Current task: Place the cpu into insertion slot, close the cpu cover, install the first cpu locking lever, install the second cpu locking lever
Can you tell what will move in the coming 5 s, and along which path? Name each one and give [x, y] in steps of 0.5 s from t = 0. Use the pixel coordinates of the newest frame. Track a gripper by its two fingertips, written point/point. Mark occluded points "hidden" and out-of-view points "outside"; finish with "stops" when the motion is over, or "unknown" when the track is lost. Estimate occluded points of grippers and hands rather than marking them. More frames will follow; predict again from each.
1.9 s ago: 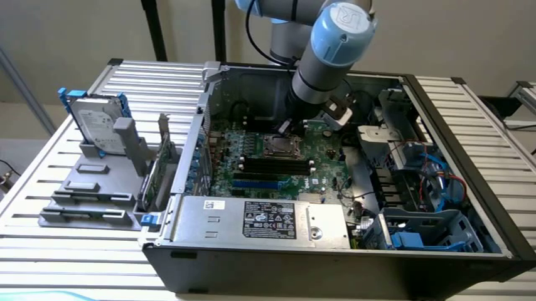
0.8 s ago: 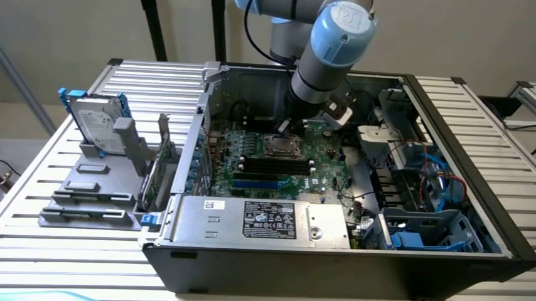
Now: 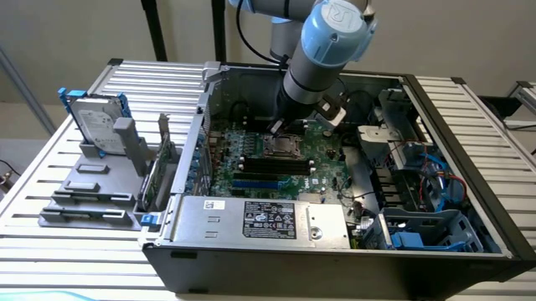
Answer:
gripper: [280, 133]/[280, 133] [280, 133]/[280, 133] [280, 133]/[280, 133] [280, 133]/[280, 133] [280, 133]/[280, 133] [281, 134]/[281, 133] [281, 136]/[281, 136] [280, 138]/[280, 138] [278, 139]/[279, 139] [277, 142]/[277, 141] [271, 145]/[272, 145]

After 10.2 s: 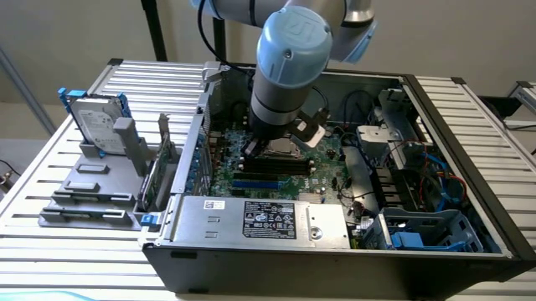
gripper: [261, 149]/[261, 149] [262, 150]/[262, 150] [260, 148]/[260, 148] [260, 141]/[260, 141] [262, 141]/[262, 141] [263, 137]/[263, 137] [265, 138]/[265, 138] [266, 141]/[266, 141] [265, 144]/[266, 144] [265, 148]/[265, 147] [262, 151]/[262, 150]

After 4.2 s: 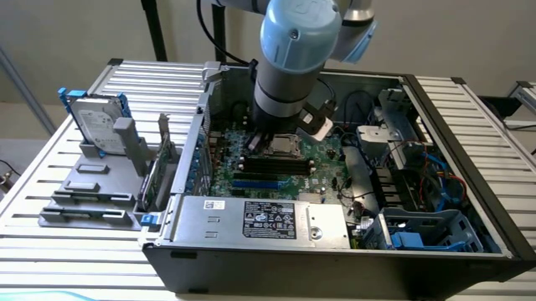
gripper: [265, 146]/[265, 146] [264, 149]/[264, 149] [261, 151]/[261, 151] stops

